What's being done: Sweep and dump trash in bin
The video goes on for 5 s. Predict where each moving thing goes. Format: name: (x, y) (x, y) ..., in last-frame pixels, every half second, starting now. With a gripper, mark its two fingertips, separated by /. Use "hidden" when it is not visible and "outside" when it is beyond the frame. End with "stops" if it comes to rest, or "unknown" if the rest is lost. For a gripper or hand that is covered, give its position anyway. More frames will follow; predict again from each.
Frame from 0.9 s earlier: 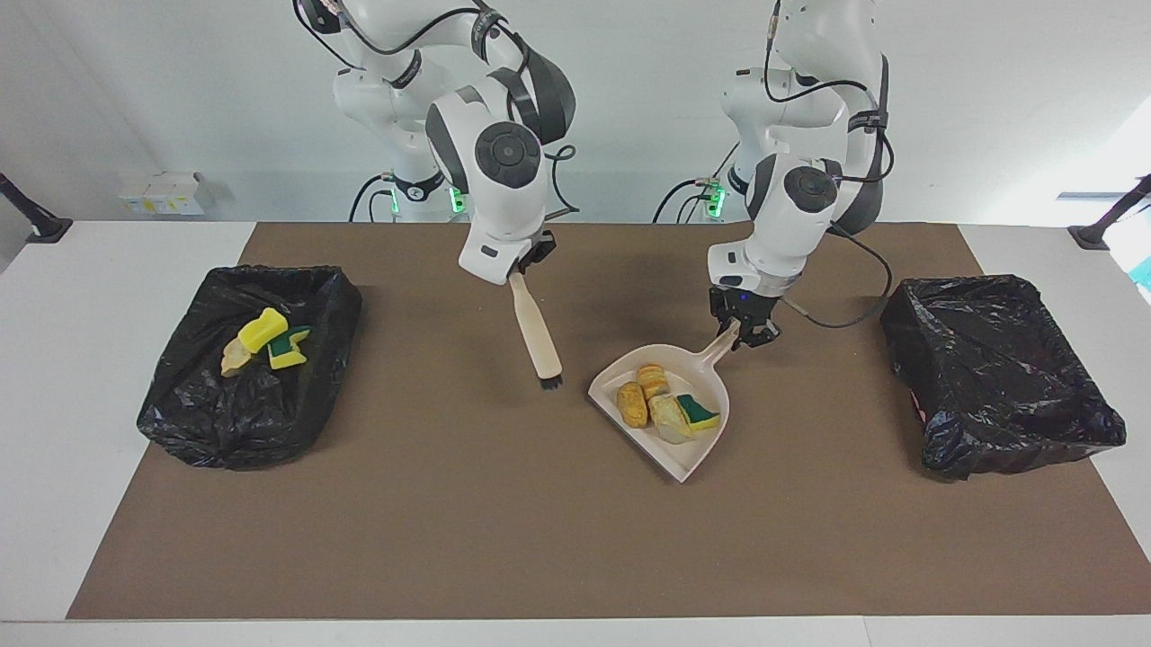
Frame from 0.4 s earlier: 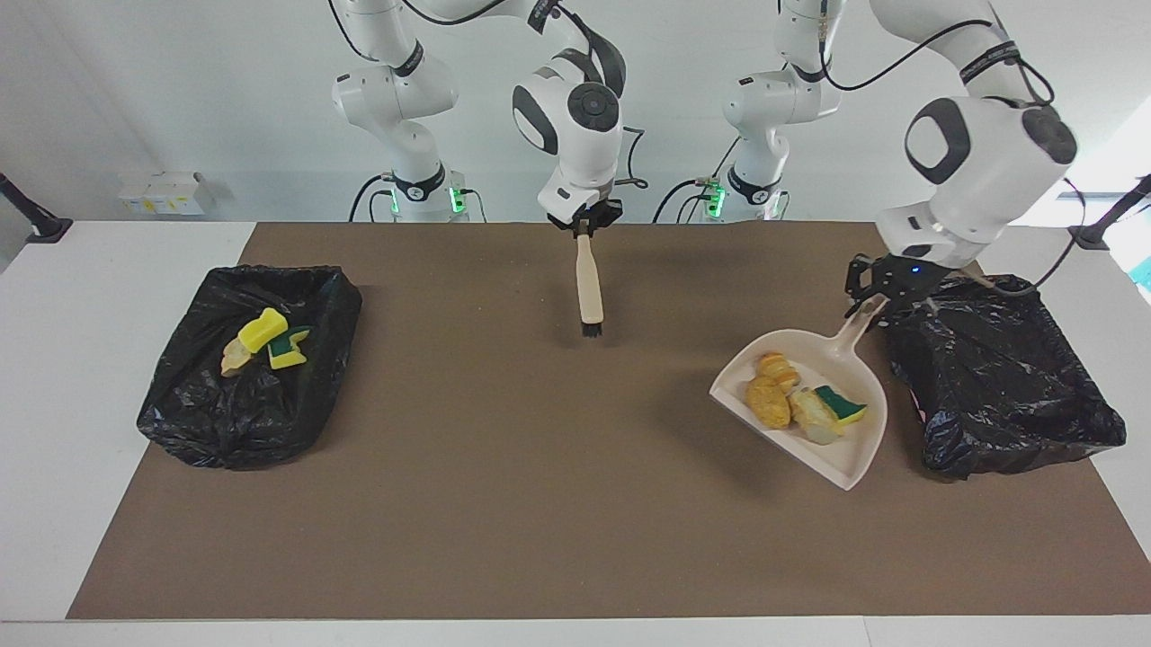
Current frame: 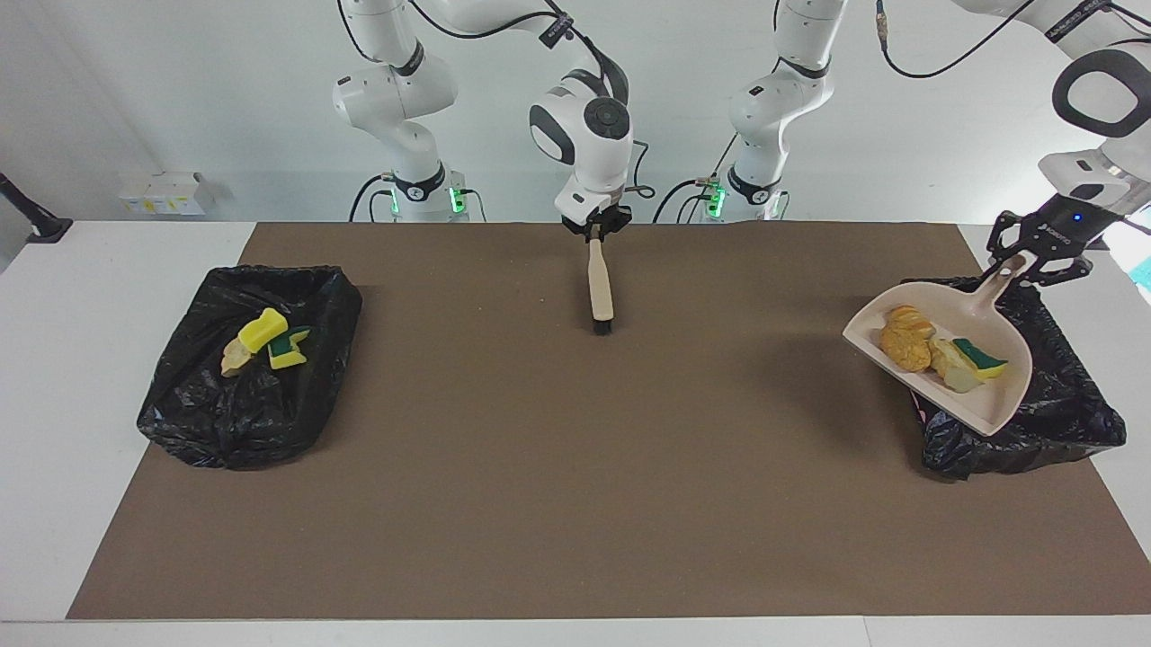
beige dustpan: (944, 349) (1041, 333) (1058, 334) (1084, 331) (1108, 325) (1088, 328) (1029, 339) (878, 392) (733, 414) (638, 451) (581, 455)
yellow and green sponge: (978, 359) (1080, 342) (1090, 346) (1091, 347) (1059, 357) (1021, 386) (1020, 416) stops
pale bread chunk: (951, 365) (1041, 345) (1032, 343) (1015, 353) (1003, 367) (1011, 365) hidden (1011, 365) stops
golden brown nugget: (905, 347) (989, 325) (991, 322) (970, 323) (937, 327) stops
croissant piece: (908, 323) (1012, 309) (1028, 308) (998, 307) (946, 308) stops
robot's left gripper: (996, 275)/(1013, 286) (1105, 266)/(1125, 278) outside outside outside outside (1130, 253)/outside (931, 291)/(954, 300) (726, 314)/(747, 317) (609, 365)/(627, 367) (577, 370)/(594, 373)
robot's right gripper: (587, 241)/(599, 241) (568, 229)/(610, 228) (535, 211)/(586, 207) (480, 208)/(536, 199) (465, 212)/(523, 205) (399, 216)/(461, 212) (295, 213)/(359, 222) (257, 208)/(321, 219) (263, 209)/(326, 220) (267, 226)/(330, 234) (266, 232)/(329, 238)

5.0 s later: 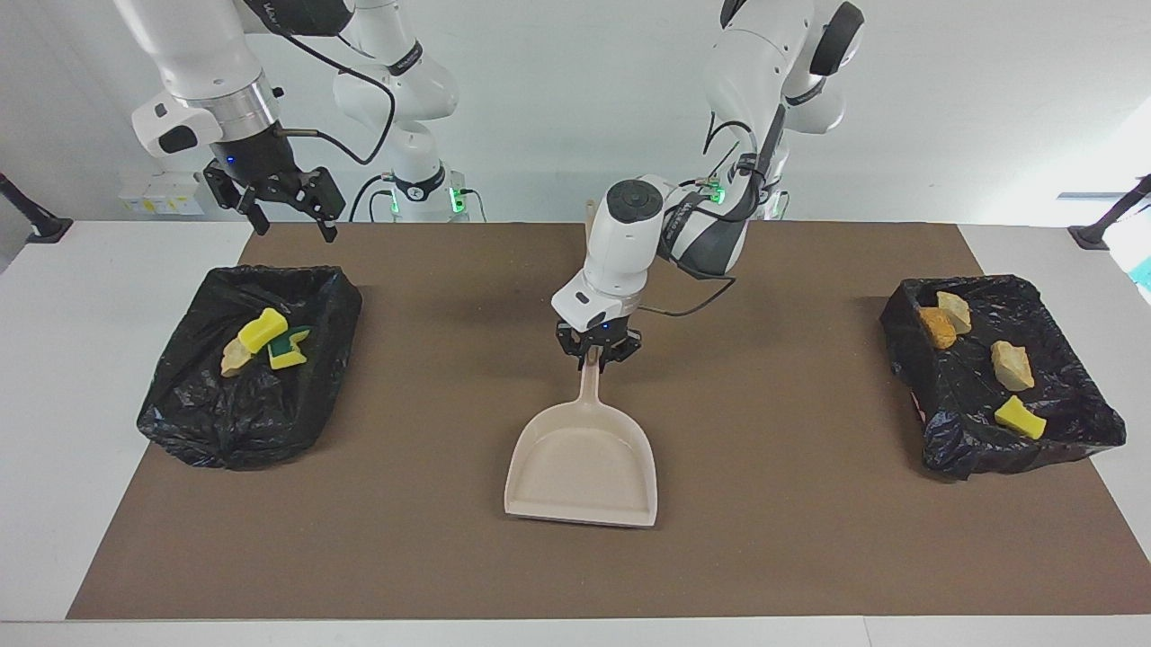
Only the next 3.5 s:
robot's left gripper: (577, 370)/(594, 373) (571, 371)/(600, 374) (632, 371)/(683, 367) (732, 347)/(787, 344) (844, 307)/(902, 305) (893, 244)/(955, 241) (889, 210)/(951, 207) (889, 209)/(951, 206)

